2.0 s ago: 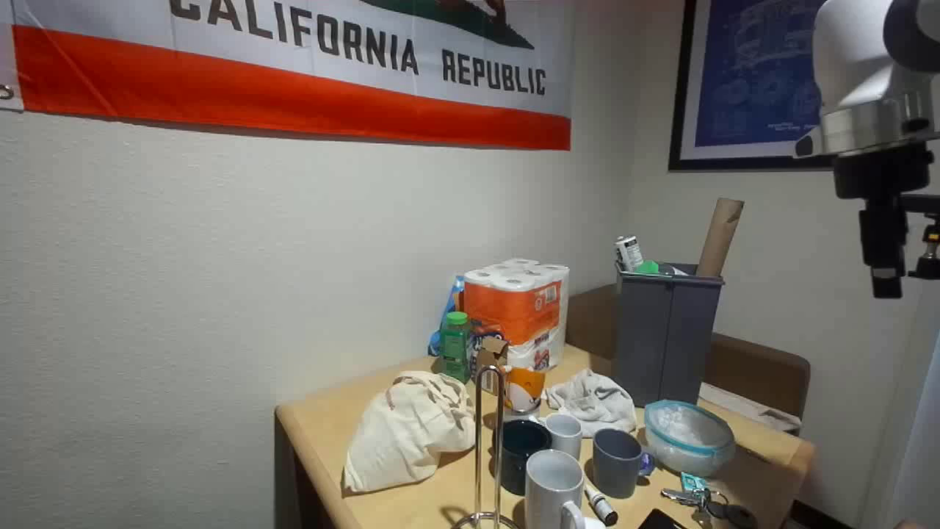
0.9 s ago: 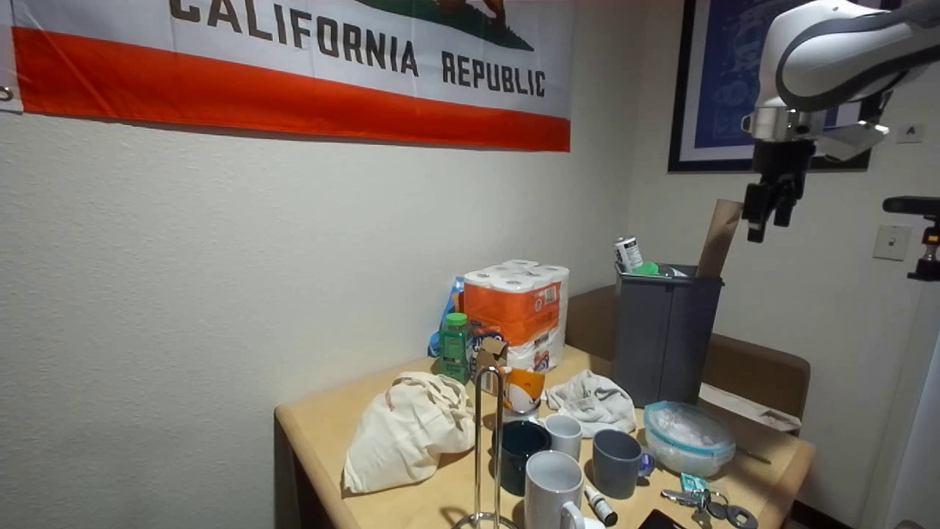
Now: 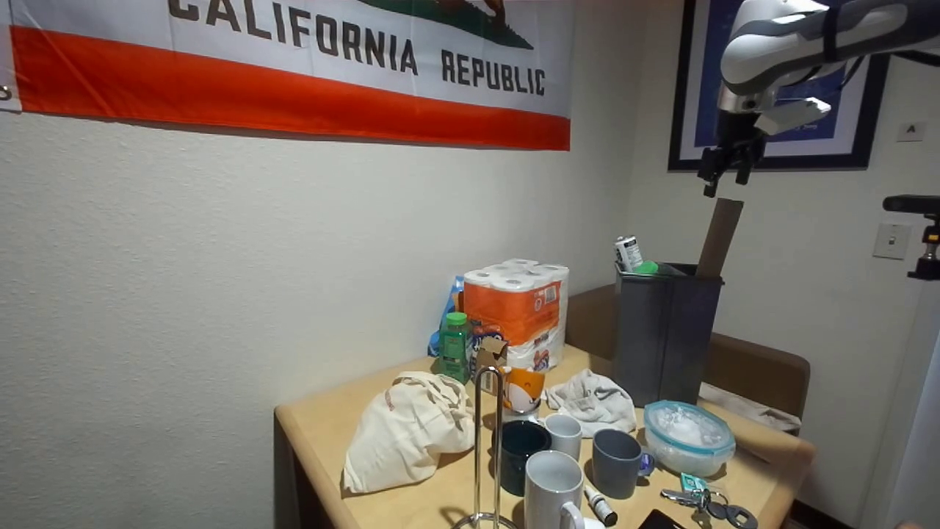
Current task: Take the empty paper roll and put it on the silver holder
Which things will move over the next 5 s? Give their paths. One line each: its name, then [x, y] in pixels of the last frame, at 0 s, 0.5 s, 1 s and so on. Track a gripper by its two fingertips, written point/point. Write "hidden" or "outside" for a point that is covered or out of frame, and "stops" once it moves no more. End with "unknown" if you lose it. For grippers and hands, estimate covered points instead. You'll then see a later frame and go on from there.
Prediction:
brown cardboard paper roll: [712, 263] [712, 263] [712, 263] [712, 263] [713, 264] [714, 264] [715, 264] [716, 260] [712, 239] [704, 206] [678, 196]
gripper: [741, 184]/[712, 196] [738, 198]/[708, 208] [725, 209]/[695, 216] [725, 211]/[695, 218] [724, 201]/[695, 210] [734, 202]/[705, 213] [736, 216]/[719, 221] [729, 219]/[727, 220] [726, 197]/[724, 197] [714, 163]/[712, 164] [692, 145]/[690, 146]

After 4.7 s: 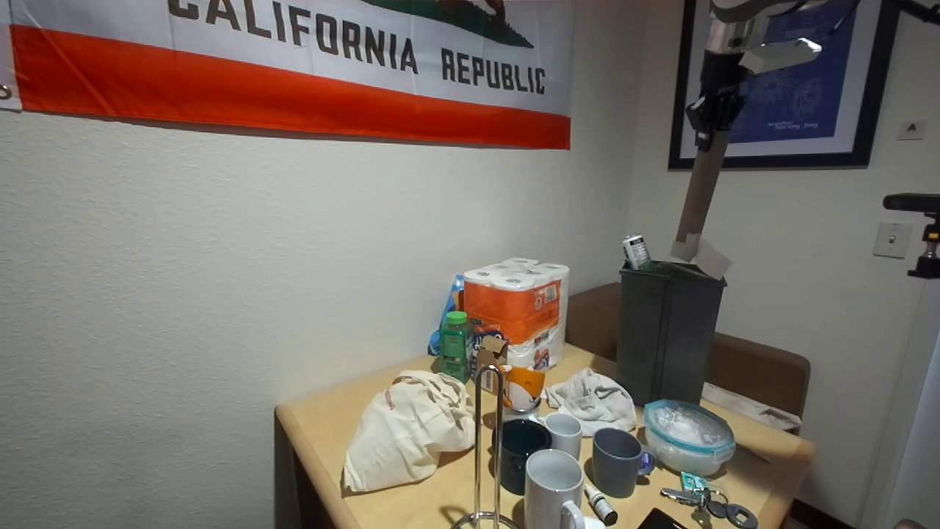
brown cardboard paper roll: [701, 191] [658, 200] [617, 206] [587, 220] [563, 236] [540, 250] [517, 264] [509, 280] [508, 303] [507, 332] [505, 362]
gripper: [707, 151]/[705, 151] [671, 147]/[669, 148] [622, 152]/[620, 152] [592, 153]/[592, 153] [563, 181]/[562, 181] [528, 186]/[528, 187] [520, 192]/[519, 192] [521, 209]/[520, 209] [523, 235]/[523, 236] [519, 262]/[519, 263] [518, 296]/[518, 298]

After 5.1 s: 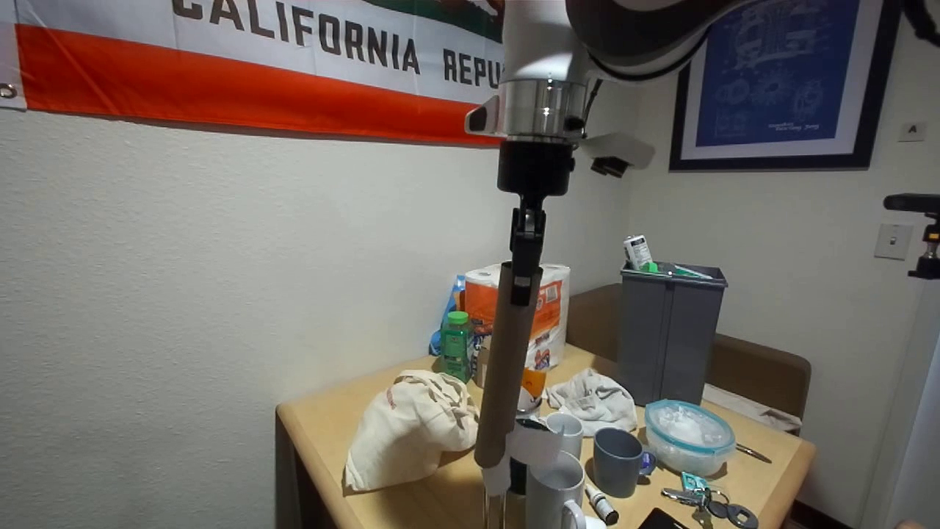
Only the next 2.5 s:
brown cardboard paper roll: [505, 366] [509, 372] [514, 378] [513, 378] [508, 475] [508, 475]
gripper: [518, 301]/[518, 303] [526, 316]/[527, 330] [528, 300]/[528, 326] [524, 283]/[523, 306] [521, 266]/[519, 286] [532, 252]/[528, 270]

